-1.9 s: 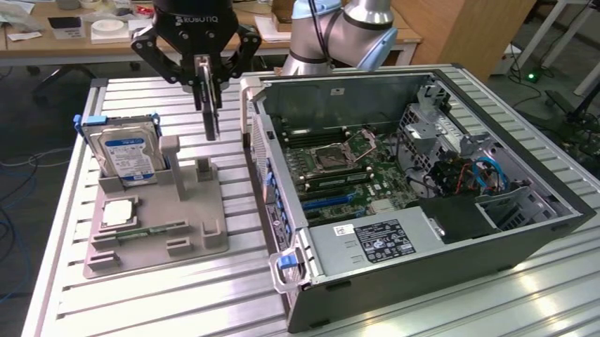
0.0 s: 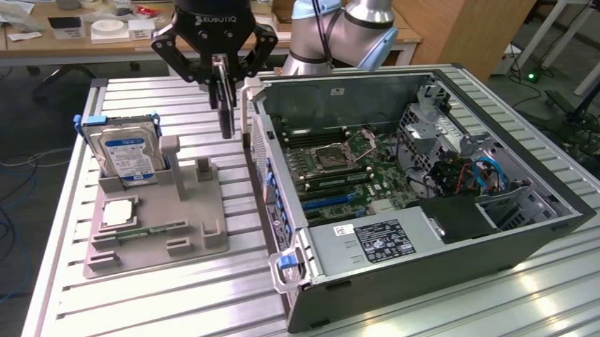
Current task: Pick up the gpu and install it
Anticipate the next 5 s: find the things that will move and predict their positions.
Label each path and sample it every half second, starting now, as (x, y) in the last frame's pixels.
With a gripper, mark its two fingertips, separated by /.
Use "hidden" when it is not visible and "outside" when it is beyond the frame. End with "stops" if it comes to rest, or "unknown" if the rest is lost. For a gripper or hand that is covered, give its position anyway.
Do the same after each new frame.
graphics card: (224, 96) (229, 96) (233, 96) (238, 95) (242, 95) (246, 95) (250, 94) (255, 94) (260, 93) (264, 93) (269, 93)
gripper: (231, 104)/(216, 105) (234, 104)/(220, 105) (238, 103)/(224, 105) (243, 103)/(228, 104) (247, 103)/(232, 104) (250, 102)/(236, 104) (254, 102)/(240, 103) (259, 102)/(244, 103) (263, 101)/(249, 103) (267, 101)/(253, 102) (271, 101)/(257, 102)

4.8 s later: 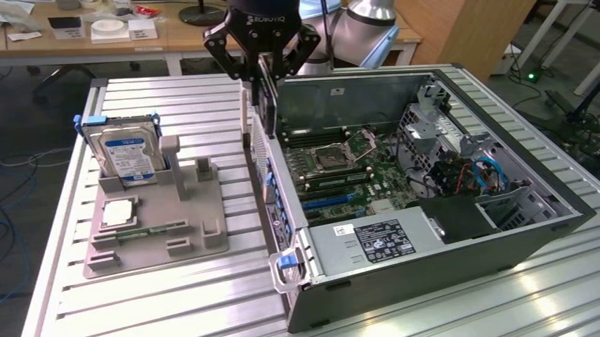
graphics card: (267, 93) (272, 92) (276, 92) (281, 92) (285, 92) (290, 91) (294, 91) (300, 90) (304, 90) (308, 90) (311, 89)
gripper: (269, 101)/(255, 102) (274, 100)/(260, 102) (277, 100)/(263, 101) (281, 100)/(267, 101) (285, 99)/(271, 101) (289, 99)/(276, 100) (294, 99)/(280, 100) (299, 98)/(286, 99) (304, 98)/(290, 99) (307, 98)/(294, 99) (310, 97)/(297, 99)

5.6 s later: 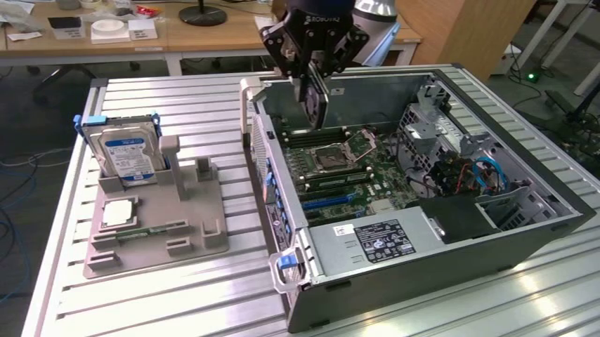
graphics card: (315, 89) (318, 89) (321, 89) (324, 88) (328, 88) (332, 87) (337, 87) (342, 87) (345, 86) (349, 86) (354, 85)
gripper: (313, 97)/(300, 98) (316, 97)/(303, 98) (318, 97)/(306, 98) (321, 96)/(308, 98) (325, 96)/(312, 97) (329, 96)/(317, 97) (334, 95)/(322, 96) (337, 95)/(325, 96) (340, 95)/(328, 96) (344, 95)/(332, 96) (348, 94)/(336, 95)

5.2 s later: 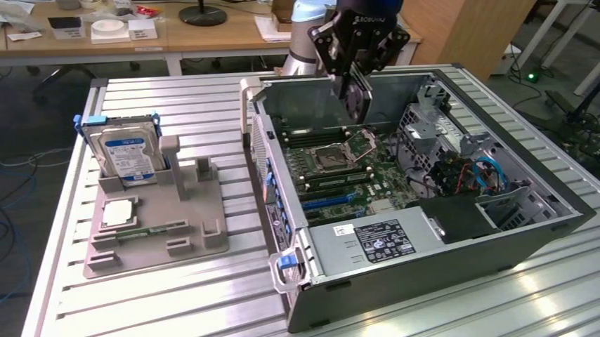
graphics card: (355, 85) (360, 85) (365, 85) (370, 84) (375, 84) (380, 84) (384, 83) stops
gripper: (351, 94)/(339, 95) (355, 94)/(344, 95) (360, 93)/(348, 94) (365, 93)/(354, 94) (371, 92)/(359, 93) (377, 92)/(366, 93) stops

